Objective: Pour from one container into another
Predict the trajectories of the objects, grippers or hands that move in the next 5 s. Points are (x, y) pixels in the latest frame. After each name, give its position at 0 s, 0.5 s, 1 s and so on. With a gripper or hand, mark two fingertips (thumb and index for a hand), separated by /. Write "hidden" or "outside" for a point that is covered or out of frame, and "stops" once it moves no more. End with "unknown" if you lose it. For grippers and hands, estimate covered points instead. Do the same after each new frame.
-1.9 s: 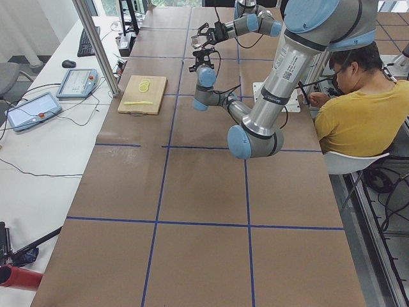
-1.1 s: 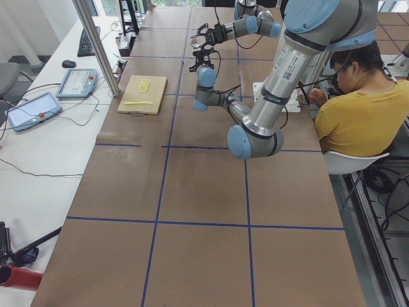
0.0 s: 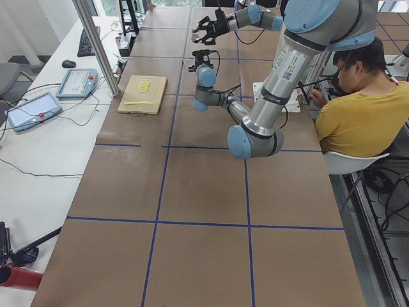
small clear glass cup: (196, 37) (194, 36) (194, 36) (194, 37) (195, 41) (197, 45) (199, 48) (201, 50) (203, 52) hidden hidden
hand on the left: (315, 92)/(310, 95) (315, 93)/(310, 95) (321, 97)/(315, 99) (329, 100)/(322, 101) (339, 99)/(333, 100) (349, 98)/(343, 99) (352, 98)/(346, 99) (352, 98)/(346, 99) (350, 98)/(344, 99) (338, 96)/(332, 98) (327, 95)/(320, 96)
hand on the right: outside (355, 98)/(349, 97) (359, 100)/(353, 97) (362, 99)/(357, 95) (363, 90)/(357, 87) (365, 81)/(357, 80) (364, 78)/(355, 78) (363, 77)/(354, 78) (362, 78)/(352, 80) (361, 87)/(354, 86) (361, 95)/(355, 92)
robot's right gripper: (194, 42)/(192, 33) (193, 40)/(190, 32) (191, 37)/(190, 31) (191, 39)/(191, 34) (193, 45)/(192, 40) (194, 49)/(194, 45) (197, 51)/(197, 46) (200, 52)/(200, 48) (202, 53)/(202, 49) stops

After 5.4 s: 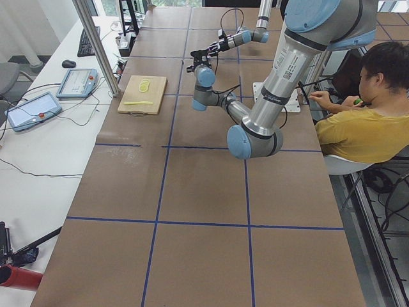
hand on the left: (317, 94)/(310, 95) (329, 95)/(324, 94) (342, 95)/(338, 92) (345, 94)/(342, 89) (347, 92)/(344, 87) (349, 95)/(347, 89) stops
hand on the right: (361, 102)/(357, 97) (356, 96)/(351, 93) (350, 90)/(346, 90) (353, 85)/(348, 87) (357, 81)/(351, 84) (355, 83)/(348, 86) (352, 83)/(347, 86) stops
robot's left gripper: (195, 66)/(198, 66) (195, 67)/(198, 66) (194, 66)/(198, 66) (194, 66)/(197, 66) (193, 66)/(197, 66) (193, 66)/(197, 66) (192, 65)/(196, 65) (190, 65)/(193, 65) (189, 67)/(193, 67) (185, 77)/(189, 77) (181, 90)/(184, 88)
robot's right gripper: (204, 56)/(204, 52) (204, 57)/(204, 53) (205, 58)/(205, 51) (204, 54)/(204, 47) (200, 47)/(200, 39) (188, 36)/(187, 29) (187, 16)/(185, 9) (194, 4)/outside (201, 3)/outside stops

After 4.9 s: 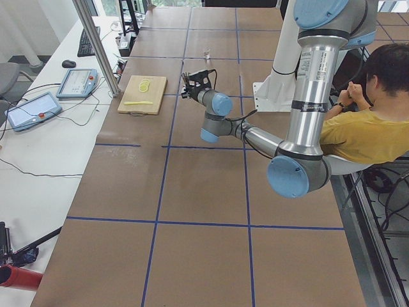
steel jigger: (186, 81) (173, 90) (173, 100) (175, 110) (175, 118) (177, 124) (182, 129) (187, 133) (189, 135) (190, 137) (193, 137)
robot's left gripper: (184, 87)/(187, 86) (169, 96)/(172, 94) (166, 107)/(168, 104) (171, 116)/(172, 113) (171, 123)/(172, 120) (170, 129)/(171, 125) (177, 133)/(178, 130) (184, 138)/(184, 135) (184, 138)/(185, 134) (187, 141)/(187, 138) (191, 142)/(192, 139)

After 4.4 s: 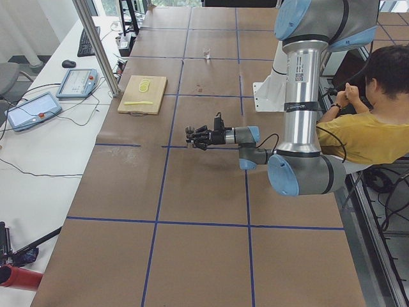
steel jigger: (190, 137) (192, 137) (195, 137) (196, 139) (197, 142) (199, 142) (202, 142) stops
hand on the left: (348, 95)/(345, 90) (348, 94)/(345, 90) (348, 94)/(345, 90) (350, 94)/(347, 89) (352, 94)/(350, 89) (352, 94)/(350, 89) (352, 94)/(349, 89) (352, 95)/(349, 90) (355, 98)/(351, 91) stops
hand on the right: (349, 84)/(346, 88) (349, 84)/(346, 87) (349, 83)/(346, 87) (352, 83)/(349, 86) (355, 83)/(352, 86) (355, 83)/(352, 86) (354, 84)/(350, 87) (354, 89)/(350, 92) (356, 104)/(351, 106) (355, 106)/(350, 107) (354, 107)/(349, 108)
robot's left gripper: (186, 141)/(187, 138) (191, 142)/(192, 139) (191, 140)/(192, 137) (191, 145)/(191, 142) (192, 146)/(192, 143) (196, 145)/(196, 142) (199, 145)/(199, 142) stops

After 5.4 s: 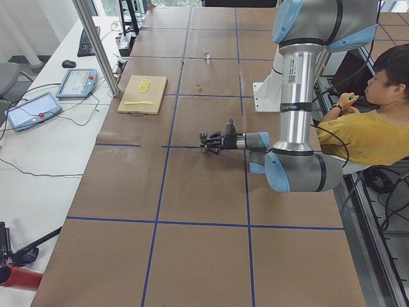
robot's left gripper: (200, 145)/(201, 142) (200, 146)/(201, 141) (201, 148)/(202, 139) (201, 146)/(204, 132) (200, 139)/(202, 124) (198, 131)/(201, 117) (190, 125)/(197, 113) (171, 126)/(183, 118) (139, 142)/(155, 137) (110, 179)/(131, 169) (148, 237)/(160, 214)

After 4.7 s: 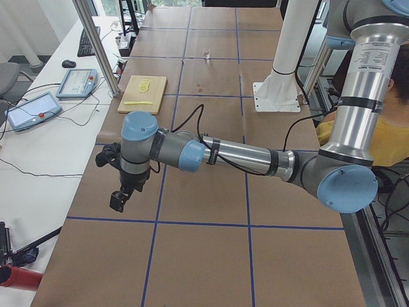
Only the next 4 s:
robot's left gripper: (121, 209)/(139, 192) (160, 241)/(170, 217) (163, 238)/(173, 214) stops

